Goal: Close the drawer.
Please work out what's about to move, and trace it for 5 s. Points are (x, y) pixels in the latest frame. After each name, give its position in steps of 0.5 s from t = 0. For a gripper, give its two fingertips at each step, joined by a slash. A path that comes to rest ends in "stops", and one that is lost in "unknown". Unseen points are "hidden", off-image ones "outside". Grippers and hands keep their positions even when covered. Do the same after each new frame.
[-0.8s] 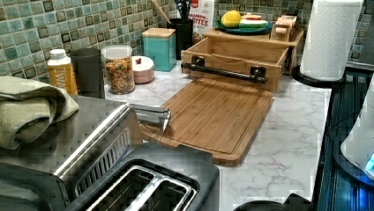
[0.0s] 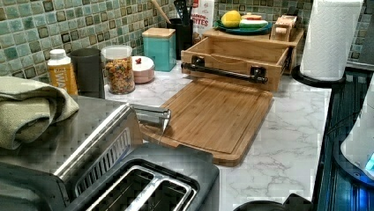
wooden drawer with black handle: (236, 62) (236, 62) (236, 62) (236, 62) (236, 62) (236, 62) (237, 60) (241, 57) (245, 53) (248, 49) (251, 47)
black robot gripper: (183, 23)/(186, 22) (185, 39)/(188, 37) (189, 56)/(192, 54) (197, 68)/(200, 67) (205, 76)/(207, 75) (208, 79)/(211, 78) (212, 78)/(215, 77) (216, 73)/(220, 72) (221, 67)/(224, 66) (226, 62)/(229, 61) (230, 59)/(233, 58)

